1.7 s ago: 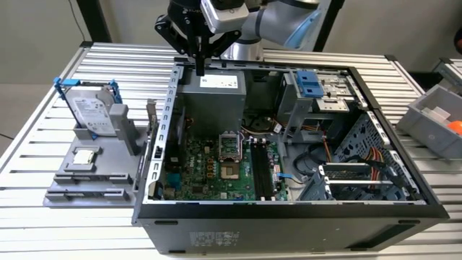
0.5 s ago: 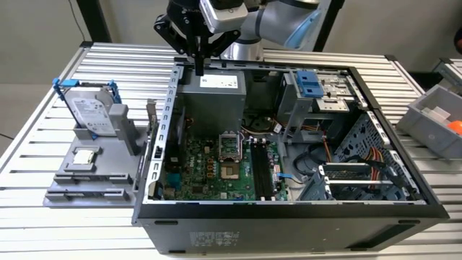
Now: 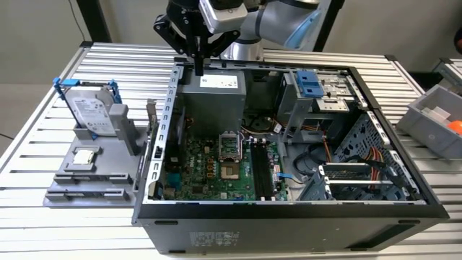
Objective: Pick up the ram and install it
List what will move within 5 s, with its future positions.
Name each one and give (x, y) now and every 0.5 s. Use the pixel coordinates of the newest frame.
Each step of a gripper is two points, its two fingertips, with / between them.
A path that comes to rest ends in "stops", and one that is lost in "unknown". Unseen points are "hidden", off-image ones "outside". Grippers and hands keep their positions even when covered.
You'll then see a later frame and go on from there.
gripper: (201, 73)/(201, 73) (200, 73)/(200, 73) (200, 73)/(200, 73) (199, 73)/(199, 73) (198, 73)/(198, 73) (195, 73)/(195, 73) (192, 73)/(192, 73) (190, 73)/(190, 73) stops

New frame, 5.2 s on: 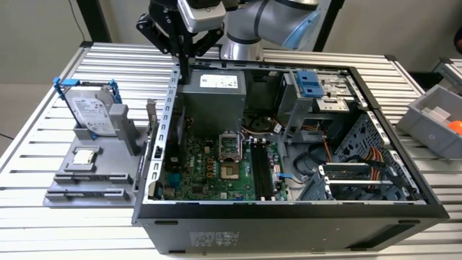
gripper: (186, 73)/(186, 73) (186, 73)/(186, 73) (185, 73)/(185, 73) (184, 73)/(184, 73) (184, 73)/(184, 73) (181, 73)/(181, 73) (180, 73)/(180, 73) (179, 73)/(179, 73) (176, 73)/(176, 73) stops

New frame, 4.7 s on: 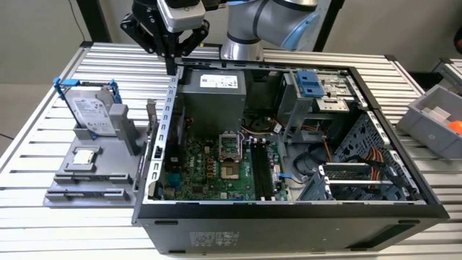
gripper: (173, 73)/(173, 73) (173, 73)/(173, 73) (173, 73)/(173, 73) (172, 73)/(172, 73) (172, 73)/(172, 73) (171, 72)/(171, 72) (170, 72)/(170, 72) (169, 72)/(169, 72) (168, 72)/(168, 72) (167, 72)/(167, 72) (164, 72)/(164, 72)

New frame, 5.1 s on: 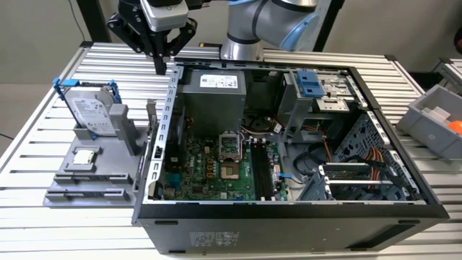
gripper: (163, 72)/(163, 72) (158, 72)/(158, 72) (153, 72)/(153, 72) (149, 72)/(149, 72) (146, 72)/(146, 72) (143, 72)/(143, 72) stops

